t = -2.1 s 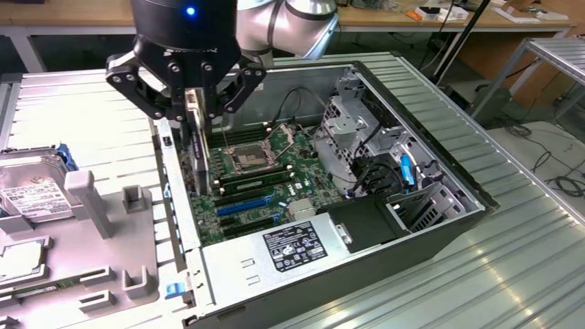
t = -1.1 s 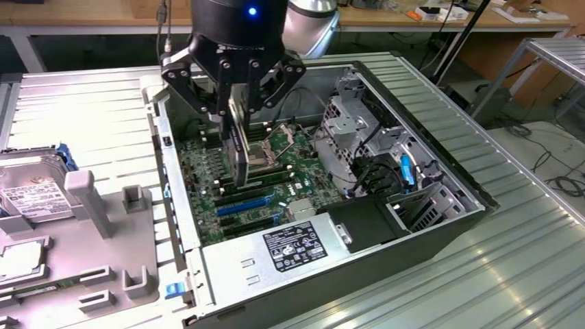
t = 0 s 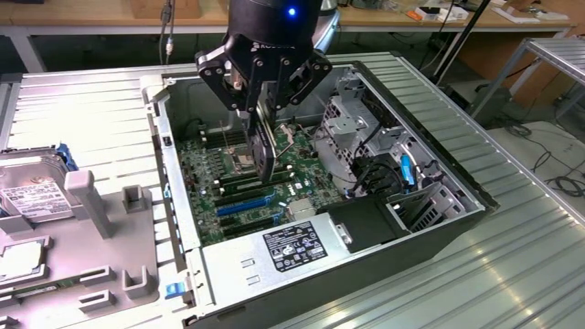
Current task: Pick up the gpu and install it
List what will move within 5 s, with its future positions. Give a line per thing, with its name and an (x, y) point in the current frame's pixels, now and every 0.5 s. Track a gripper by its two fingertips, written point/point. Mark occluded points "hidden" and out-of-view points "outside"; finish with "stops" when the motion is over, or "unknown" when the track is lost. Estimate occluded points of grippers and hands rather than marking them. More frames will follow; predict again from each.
graphics card: (259, 135) (259, 135) (261, 135) (268, 133) (275, 131) (281, 130) (288, 128) (286, 127) (283, 125) (279, 123) (277, 123)
gripper: (266, 126)/(252, 128) (266, 126)/(252, 128) (267, 126)/(252, 128) (288, 123)/(275, 125) (301, 122)/(288, 123) (300, 120)/(288, 122) (300, 120)/(289, 123) (300, 121)/(290, 124) stops

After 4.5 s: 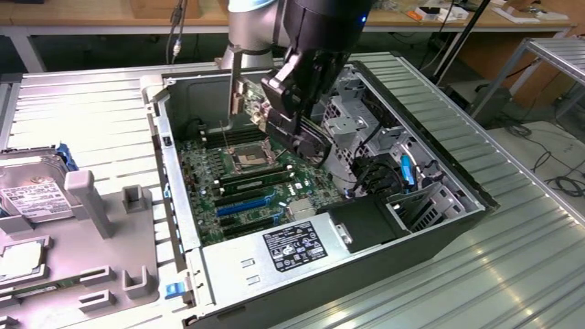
graphics card: (279, 123) (277, 123) (274, 123) (273, 124) (272, 126) (272, 128) (273, 131) (273, 134) (274, 137) (275, 140) (275, 143)
gripper: (298, 122)/(290, 128) (298, 121)/(291, 128) (297, 121)/(292, 129) (296, 121)/(293, 129) (296, 121)/(294, 130) (296, 121)/(295, 130) (296, 121)/(297, 131) (296, 122)/(298, 131) stops

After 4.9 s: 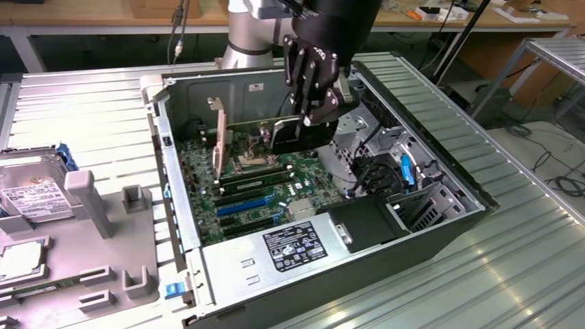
graphics card: (275, 143) (275, 145) (274, 147) (274, 150) (274, 151) (274, 153) (273, 156) (272, 159) (270, 163) (266, 163) (261, 164)
gripper: (296, 122)/(302, 131) (296, 124)/(301, 133) (295, 128)/(300, 137) (295, 130)/(300, 139) (294, 131)/(299, 140) (293, 133)/(299, 142) (292, 138)/(297, 147) (291, 141)/(296, 150) (289, 145)/(294, 154) (284, 145)/(288, 154) (280, 147)/(284, 155)

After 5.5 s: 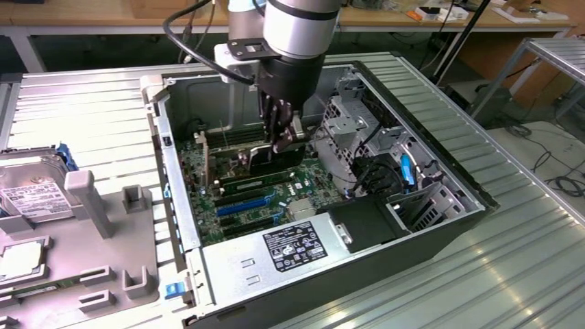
graphics card: (253, 164) (247, 167) (247, 170) (246, 173) (246, 175) (245, 178) (245, 179) (244, 180) (244, 182) stops
gripper: (272, 147)/(276, 155) (264, 151)/(267, 159) (264, 154)/(268, 162) (264, 158)/(267, 165) (262, 160)/(266, 167) (262, 161)/(266, 168) (261, 164)/(265, 172) (259, 166)/(263, 174) (259, 167)/(263, 174) (257, 169)/(261, 176) (256, 171)/(260, 178)

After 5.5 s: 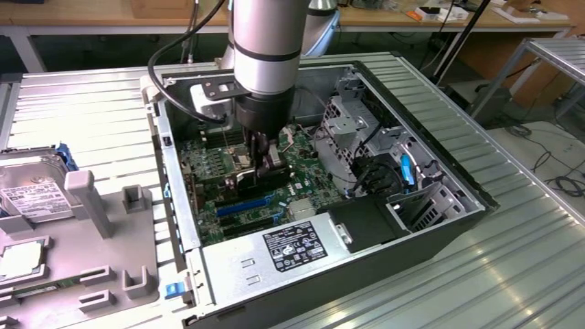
gripper: (256, 171)/(260, 179) (256, 172)/(260, 180) (257, 174)/(260, 181) (257, 175)/(261, 183) (256, 177)/(259, 185) (253, 178)/(257, 186) (252, 179)/(255, 186) stops

